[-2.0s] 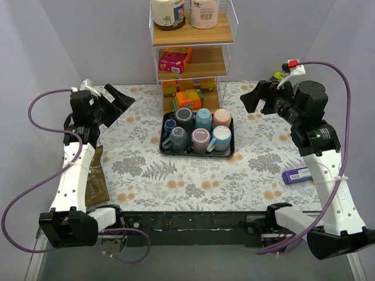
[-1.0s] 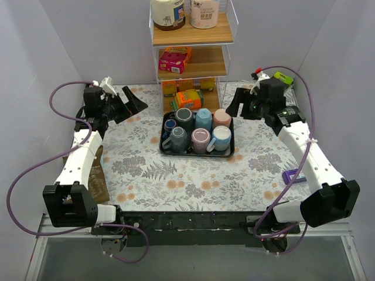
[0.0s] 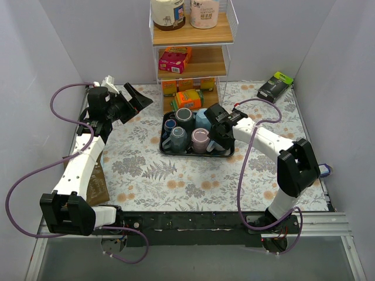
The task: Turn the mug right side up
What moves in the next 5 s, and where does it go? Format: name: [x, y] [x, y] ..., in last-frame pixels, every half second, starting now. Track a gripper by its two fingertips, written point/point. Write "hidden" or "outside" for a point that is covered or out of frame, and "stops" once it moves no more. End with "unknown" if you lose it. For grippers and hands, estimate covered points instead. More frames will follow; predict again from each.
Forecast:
blue and white mug: [221, 138] [221, 138] [221, 138] [221, 136] [220, 129] [213, 114] [207, 98] [204, 91] [204, 89] [203, 88] [204, 91]
robot's left gripper: [138, 111]/[152, 100] [139, 111]/[152, 101] [140, 113]/[153, 102] [140, 115]/[153, 104] [144, 116]/[156, 106] [185, 127]/[192, 123] [199, 120]/[203, 117] [198, 117]/[203, 112] [206, 109]/[206, 106] [207, 110]/[207, 110] [207, 111]/[207, 111]
robot's right gripper: [214, 140]/[223, 146] [213, 143]/[221, 149] [218, 144]/[223, 147] [219, 144]/[219, 144] [220, 137]/[222, 138] [211, 122]/[212, 123] [206, 111]/[207, 112] [204, 103]/[205, 104] [205, 99]/[206, 99] [206, 103]/[207, 103] [206, 106]/[207, 106]

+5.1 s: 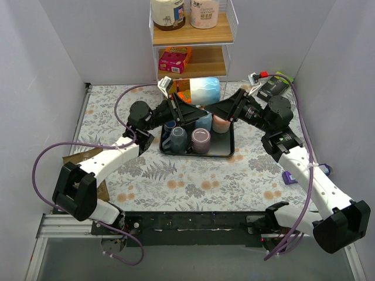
blue and white mug: [204, 92] [185, 90] hidden hidden hidden hidden hidden hidden hidden hidden hidden
robot's left gripper: [207, 112]/[207, 111] [176, 107]/[178, 106] [116, 128]/[119, 126] [106, 140]/[108, 139] [108, 140]/[110, 138] [103, 139]/[115, 130] [105, 127]/[120, 114] [115, 126]/[128, 113] [121, 128]/[135, 115] stops
robot's right gripper: [205, 106]/[208, 107] [209, 113]/[216, 117] [213, 119]/[222, 124] [216, 120]/[224, 126] [216, 121]/[224, 126] [217, 129]/[227, 135] [206, 138]/[221, 143] [195, 141]/[210, 147] [187, 144]/[200, 152] [190, 141]/[201, 150] [198, 145]/[202, 149]

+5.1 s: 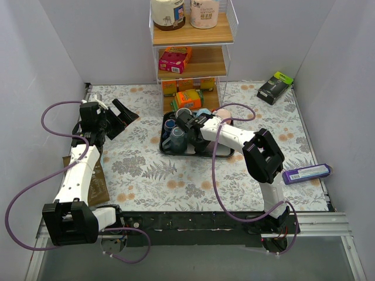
mauve mug: [206, 139] [205, 134] [203, 122] [205, 100] [203, 91] [200, 91] [199, 91] [199, 92] [202, 89] [204, 88] [189, 87]
robot's left gripper: [124, 128]/[138, 116] [125, 128]/[138, 116] [147, 129]/[158, 121] [185, 123]/[188, 120] [200, 113]/[198, 112] [201, 111]/[199, 112] [201, 112]/[200, 113] [201, 113]/[200, 113] [202, 108]/[201, 109] [202, 107]/[201, 107] [186, 93]/[187, 92]
robot's right gripper: [198, 145]/[202, 148] [200, 145]/[201, 146] [200, 129]/[202, 130] [203, 110]/[204, 110] [199, 102]/[201, 103] [196, 106]/[197, 106] [198, 108]/[199, 108] [200, 111]/[200, 110] [201, 108]/[201, 107] [199, 112]/[203, 108] [203, 120]/[211, 120]

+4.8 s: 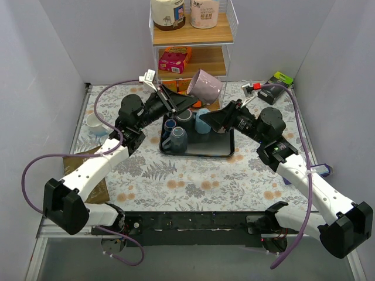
mauve mug: [205, 87] [166, 85] hidden hidden hidden hidden hidden [118, 117] stops
robot's left gripper: [196, 99]/[197, 98] [163, 96]/[166, 95] [127, 124]/[130, 123] [123, 127]/[125, 125] [120, 125]/[123, 123] [116, 121]/[131, 113] [133, 127]/[149, 120] [152, 136]/[161, 132] [156, 138]/[166, 138] [161, 136]/[170, 140] [165, 139]/[171, 142]
robot's right gripper: [200, 115]/[206, 113] [206, 122]/[214, 124] [212, 126]/[220, 128] [215, 128]/[223, 130] [216, 128]/[225, 130] [215, 129]/[224, 131] [204, 131]/[213, 134] [186, 137]/[195, 138] [186, 140]/[196, 141] [195, 140]/[205, 142] [197, 142]/[207, 143]

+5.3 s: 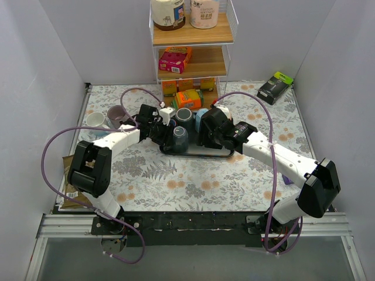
grey-blue faceted mug: [179, 140] [179, 139] [179, 136] [184, 125] [187, 104] [188, 94] [189, 85] [189, 80] [184, 82] [178, 90] [176, 96]
robot's left gripper: [168, 142]/[174, 144] [173, 145]/[175, 146] [174, 145]/[176, 146] [179, 137]/[181, 138] [187, 108]/[189, 109] [193, 93]/[194, 94] [192, 89]/[193, 90] [191, 93]/[191, 94] [191, 90]/[192, 90] [186, 96]/[187, 95] [186, 98]/[186, 97]
robot's right gripper: [197, 142]/[207, 143] [199, 143]/[209, 144] [201, 142]/[211, 144] [205, 139]/[215, 141] [185, 123]/[198, 122] [187, 111]/[196, 107] [190, 103]/[194, 100] [189, 105]/[189, 100] [191, 119]/[196, 115] [195, 117]/[203, 111] [181, 113]/[188, 107]

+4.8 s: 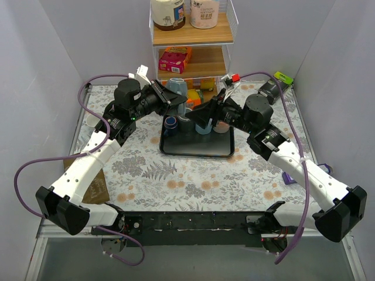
grey-blue faceted mug: [176, 96] [176, 96] [175, 96] [174, 96] [174, 95] [176, 94] [178, 98] [181, 100] [214, 109] [256, 120] [253, 135]
robot's left gripper: [186, 98]/[187, 97] [185, 98]/[186, 97] [184, 101]/[185, 100] [184, 100]/[185, 99] [184, 99]/[185, 98] [185, 98]/[186, 97] [188, 102]/[189, 101] [185, 103]/[188, 100] [179, 105]/[192, 96] [176, 107]/[190, 98] [175, 109]/[189, 101]
robot's right gripper: [186, 113]/[193, 108] [171, 112]/[180, 106] [173, 114]/[182, 111] [175, 113]/[183, 111] [175, 111]/[184, 110] [177, 110]/[185, 111] [181, 110]/[185, 110] [182, 109]/[182, 109] [214, 112]/[214, 112] [264, 113]/[264, 113] [264, 127]/[264, 128]

